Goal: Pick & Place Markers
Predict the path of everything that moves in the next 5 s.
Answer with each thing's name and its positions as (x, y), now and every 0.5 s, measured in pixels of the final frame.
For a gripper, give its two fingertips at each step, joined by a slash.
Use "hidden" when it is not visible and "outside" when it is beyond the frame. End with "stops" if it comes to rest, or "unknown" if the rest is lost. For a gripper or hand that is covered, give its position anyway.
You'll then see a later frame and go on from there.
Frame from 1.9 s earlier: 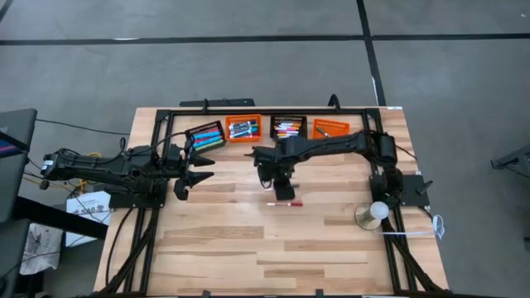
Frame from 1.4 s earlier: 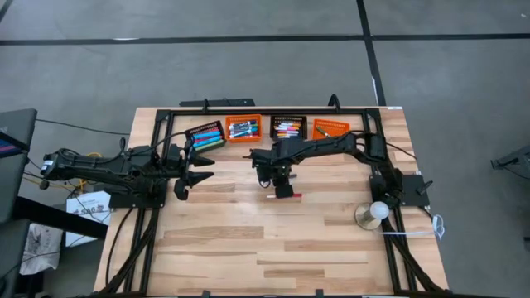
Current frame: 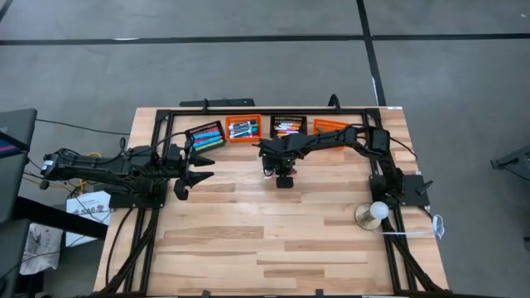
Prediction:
purple marker: (279, 170) (279, 168) (279, 166) (289, 147) (307, 123) (328, 113) (335, 117) (333, 122) (331, 128) (330, 132) (329, 135)
robot's right gripper: (280, 171)/(280, 169) (280, 171)/(280, 169) (278, 168)/(278, 166) (287, 160)/(287, 159) (309, 129)/(309, 128) (336, 107)/(337, 106) (333, 121)/(333, 120) (329, 132)/(330, 130) (332, 132)/(333, 131) (329, 133)/(330, 131) (328, 134)/(331, 129)

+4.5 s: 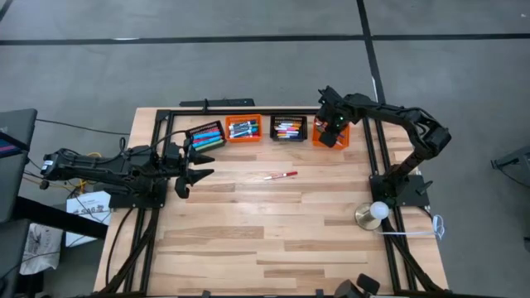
red marker: (281, 175) (281, 175) (281, 175) (281, 175) (281, 175) (281, 175) (281, 175) (281, 174) (281, 167) (293, 136) (314, 125)
robot's left gripper: (215, 160)/(214, 170) (215, 160)/(214, 170) (215, 160)/(214, 170) (216, 160)/(215, 171) (219, 162)/(219, 172) (218, 167)/(216, 178) (208, 171)/(205, 182) (209, 177)/(206, 187) stops
robot's right gripper: (329, 133)/(330, 131) (328, 134)/(331, 129) (306, 158)/(307, 153) (288, 170)/(288, 163) (280, 176)/(279, 171) (281, 178)/(280, 172) (283, 180)/(283, 175) (282, 177)/(282, 176) (281, 169)/(281, 168) (296, 143)/(296, 142) (325, 114)/(326, 113)

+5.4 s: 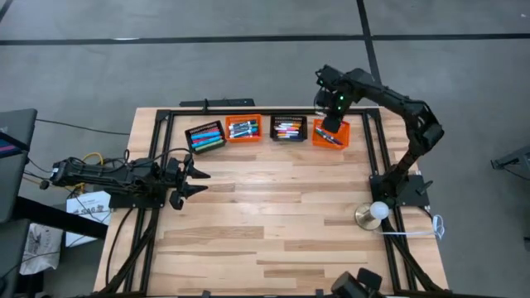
red marker: (331, 116) (329, 124) (326, 132) stops
robot's right gripper: (332, 120)/(333, 119) (332, 133)/(332, 131) (327, 136)/(327, 135) (326, 138)/(327, 135) (325, 136)/(329, 130) (326, 125)/(329, 119) (331, 156)/(333, 151) (338, 165)/(338, 159) (333, 172)/(332, 165) (330, 170)/(330, 163) (330, 168)/(331, 161)

